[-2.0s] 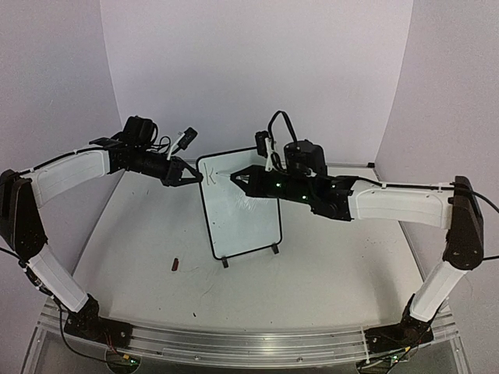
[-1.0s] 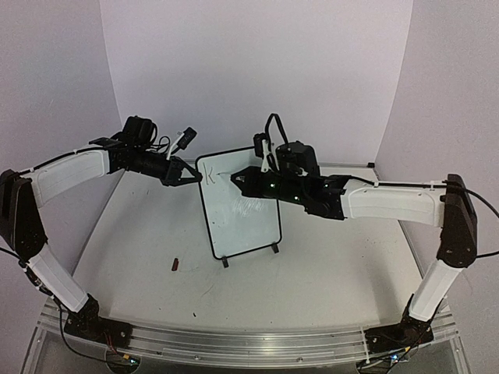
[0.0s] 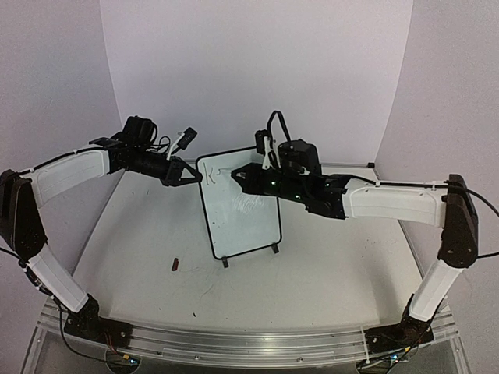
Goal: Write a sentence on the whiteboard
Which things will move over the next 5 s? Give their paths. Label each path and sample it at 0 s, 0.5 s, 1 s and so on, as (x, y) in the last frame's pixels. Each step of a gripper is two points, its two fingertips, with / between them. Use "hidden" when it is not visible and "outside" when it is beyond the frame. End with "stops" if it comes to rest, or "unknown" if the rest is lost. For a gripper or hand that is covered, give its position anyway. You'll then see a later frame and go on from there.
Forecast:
white marker pen: (232, 172) (231, 175) (231, 185) (234, 185) (239, 177) (239, 178) (239, 178) (239, 176) (237, 171) (237, 180) (238, 184)
right gripper: (232, 171)/(232, 175) (230, 175)/(229, 178) (230, 185)/(230, 188) (234, 183)/(233, 187) (239, 175)/(238, 179) (239, 177)/(238, 181) (239, 177)/(238, 181) (239, 175)/(238, 179) (237, 170)/(236, 174) (236, 179)/(235, 183) (237, 183)/(237, 187)

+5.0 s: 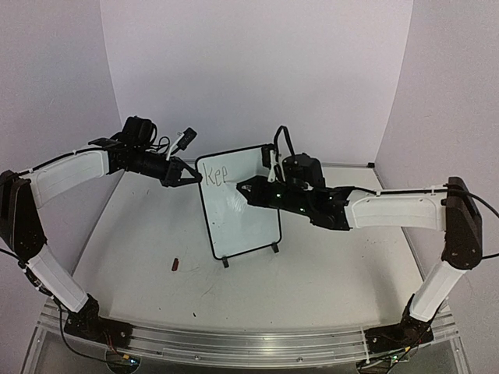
white marker pen: (238, 185) (244, 177) (246, 173) (243, 171) (243, 174) (245, 190) (245, 173) (241, 169) (244, 170) (247, 173) (245, 178)
right gripper: (237, 184)/(236, 188) (244, 177)/(243, 180) (245, 172)/(244, 176) (242, 170)/(241, 174) (242, 173)/(241, 177) (244, 190)/(244, 194) (244, 172)/(243, 176) (241, 168)/(240, 172) (244, 169)/(244, 173) (247, 172)/(246, 176) (244, 178)/(243, 182)

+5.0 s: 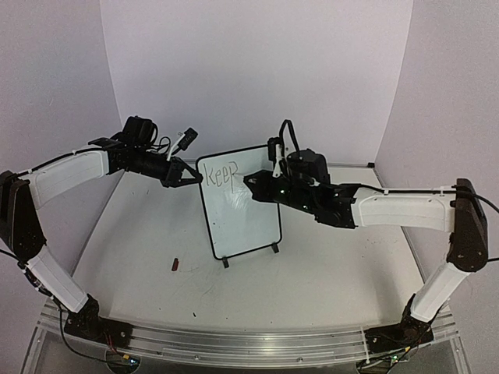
white marker pen: (245, 178) (242, 178) (253, 176) (265, 173) (267, 173) (268, 174) (265, 174) (265, 175) (266, 176) (266, 180) (267, 186)
right gripper: (244, 178)/(243, 182) (242, 178)/(241, 182) (252, 174)/(251, 178) (263, 172)/(262, 176) (265, 173)/(265, 177) (266, 173)/(266, 177) (263, 172)/(262, 176) (263, 173)/(263, 177) (264, 175)/(263, 179) (265, 178)/(264, 182) (266, 185)/(266, 189)

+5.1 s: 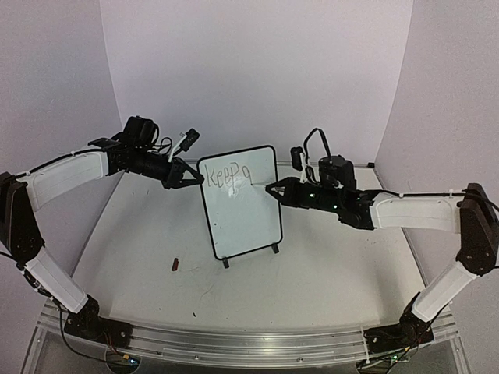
white marker pen: (267, 188) (270, 183) (275, 171) (276, 172) (274, 173) (271, 170) (271, 179) (274, 178) (278, 176) (280, 174) (279, 170)
right gripper: (266, 186)/(266, 190) (268, 182)/(268, 186) (274, 169)/(273, 173) (275, 171)/(274, 175) (273, 171)/(272, 175) (270, 169)/(269, 173) (270, 178)/(269, 182) (273, 177)/(272, 181) (276, 175)/(276, 179) (279, 173)/(278, 177) (278, 169)/(277, 173)

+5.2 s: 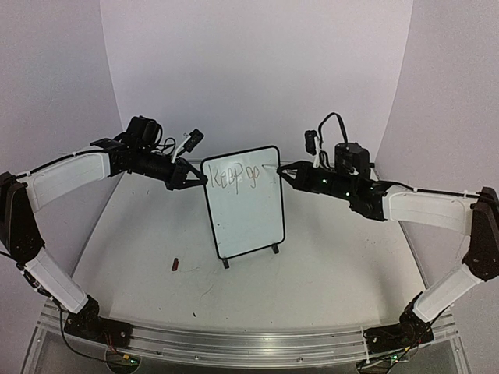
white marker pen: (279, 169) (277, 176) (280, 178) (279, 170) (280, 175) (284, 176) (285, 163) (284, 160) (285, 175) (290, 177) (293, 168)
right gripper: (278, 168)/(277, 172) (275, 175)/(275, 179) (278, 178)/(278, 182) (278, 170)/(278, 174) (279, 174)/(278, 178) (282, 175)/(281, 179) (283, 162)/(282, 165) (282, 158)/(281, 162) (284, 173)/(283, 177) (288, 175)/(288, 179) (291, 167)/(291, 170)

